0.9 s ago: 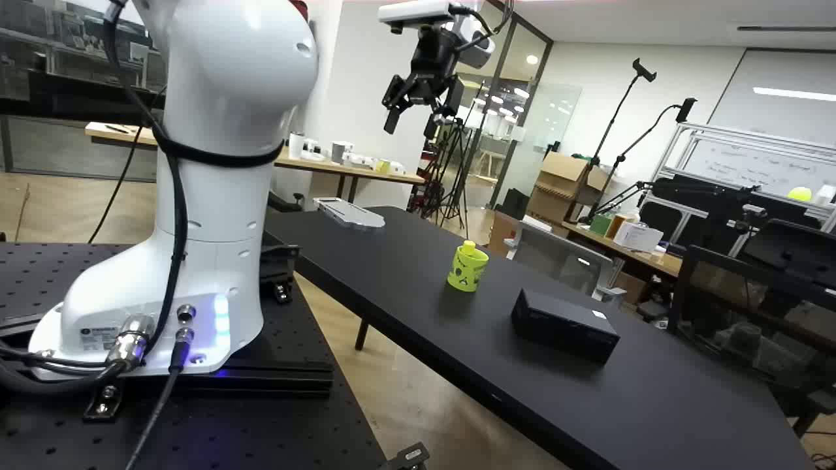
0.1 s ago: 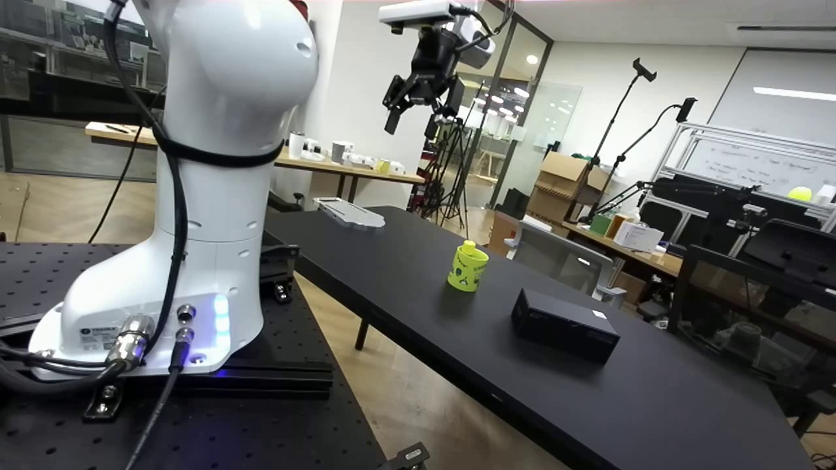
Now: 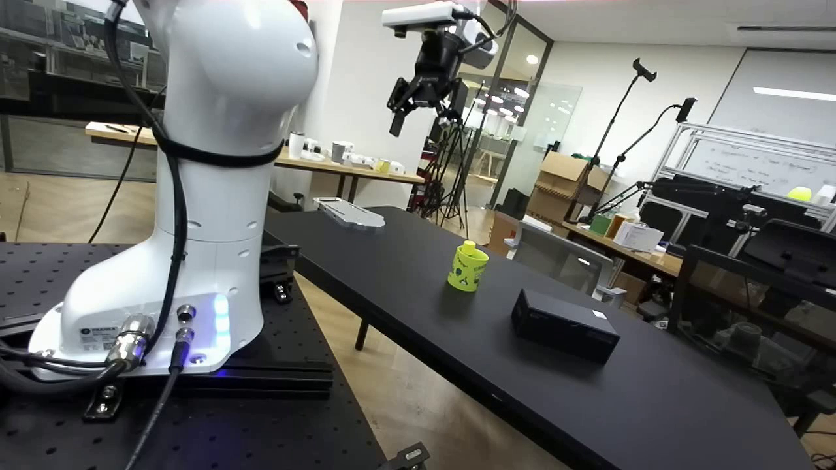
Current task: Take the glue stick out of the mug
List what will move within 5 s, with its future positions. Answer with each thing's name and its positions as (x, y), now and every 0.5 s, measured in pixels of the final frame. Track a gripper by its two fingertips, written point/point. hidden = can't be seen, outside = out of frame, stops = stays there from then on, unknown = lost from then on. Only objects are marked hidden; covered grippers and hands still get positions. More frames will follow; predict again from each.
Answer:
green and yellow glue stick: (464, 262) (464, 262) (464, 262) (464, 262) (464, 262) (464, 262) (464, 261) (466, 230) (418, 182) (379, 163) (382, 170)
gripper: (433, 140)/(397, 135) (482, 190)/(450, 181) (493, 218)/(465, 207) (487, 234)/(461, 222) (487, 238)/(460, 225) (475, 247)/(455, 237) (473, 247)/(464, 242) (479, 212)/(470, 207) (441, 150)/(431, 146) (388, 149)/(378, 145) (393, 155)/(383, 151)

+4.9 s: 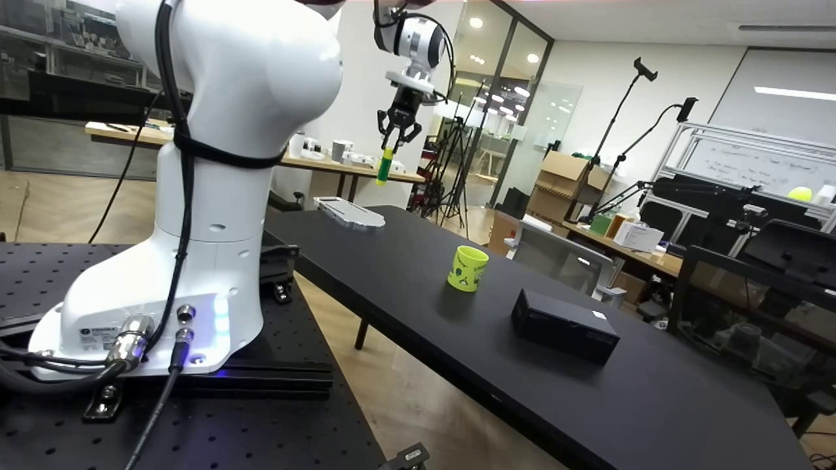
green and yellow glue stick: (384, 167) (369, 188) (370, 195) (374, 200) (380, 207) (378, 213) (376, 218) (374, 221) (373, 229) (371, 243) (368, 248)
gripper: (394, 153)/(384, 149) (379, 175)/(370, 170) (378, 183)/(368, 181) (381, 185)/(372, 183) (389, 189)/(379, 188) (386, 197)/(376, 195) (384, 203)/(374, 201) (384, 202)/(374, 199) (381, 213)/(372, 211) (375, 233)/(365, 231) (375, 237)/(361, 234)

